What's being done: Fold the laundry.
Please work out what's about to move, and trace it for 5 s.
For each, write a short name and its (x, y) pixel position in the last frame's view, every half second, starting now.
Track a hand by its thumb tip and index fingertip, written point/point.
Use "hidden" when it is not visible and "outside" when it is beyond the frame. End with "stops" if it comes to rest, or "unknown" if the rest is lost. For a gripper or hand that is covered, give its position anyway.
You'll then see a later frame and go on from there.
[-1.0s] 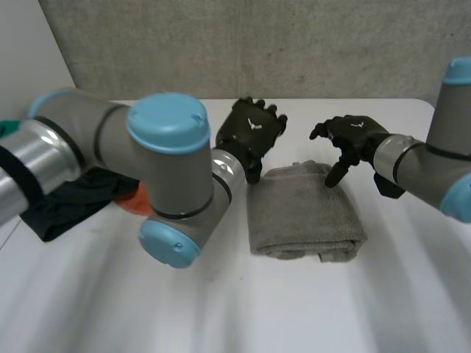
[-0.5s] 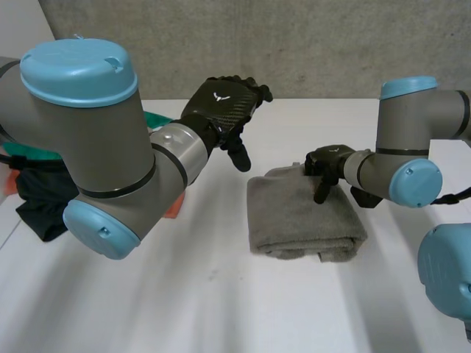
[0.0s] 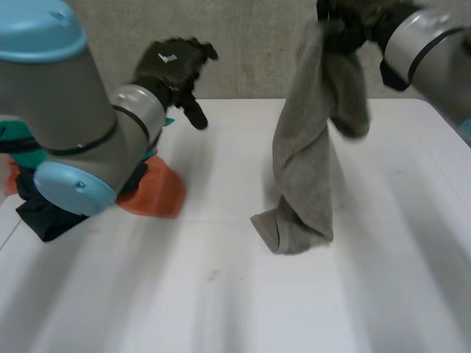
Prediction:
grey towel: (311, 140) (305, 175) (306, 157) (270, 101) (256, 167) (254, 207) (254, 207) (257, 197) (262, 188) (266, 180) (271, 173)
left black robot hand: (202, 126)/(216, 57) (215, 178)/(232, 130) (263, 213)/(278, 185) (194, 73)/(195, 53) (171, 134)/(173, 99) (138, 186)/(156, 146) (159, 216)/(179, 179) (149, 184)/(163, 160) (149, 182)/(161, 162) (155, 193)/(167, 173) (160, 204)/(173, 185)
right black robot hand: (328, 44)/(322, 20) (314, 116)/(301, 93) (305, 86)/(291, 61) (341, 91)/(333, 66) (353, 169)/(334, 132) (380, 228)/(354, 188) (384, 239)/(361, 206) (397, 196)/(386, 181) (397, 190)/(389, 178) (392, 196)/(385, 184) (387, 202)/(381, 190)

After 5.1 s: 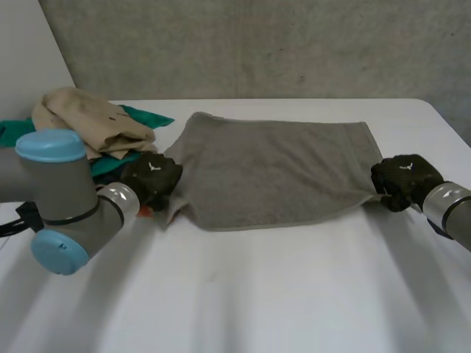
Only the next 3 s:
grey towel: (272, 171) (272, 171) (278, 172) (298, 217) (286, 70) (291, 97) (300, 169)
left black robot hand: (161, 207)/(174, 187) (180, 225)/(201, 188) (160, 208)/(169, 191) (154, 210)/(171, 188) (129, 51)/(134, 34) (143, 70)/(148, 54) (166, 133)/(175, 118)
right black robot hand: (386, 203)/(380, 191) (389, 207)/(383, 196) (405, 224)/(396, 213) (449, 235)/(433, 224) (459, 77)/(452, 56) (447, 92)/(439, 70) (430, 150)/(418, 131)

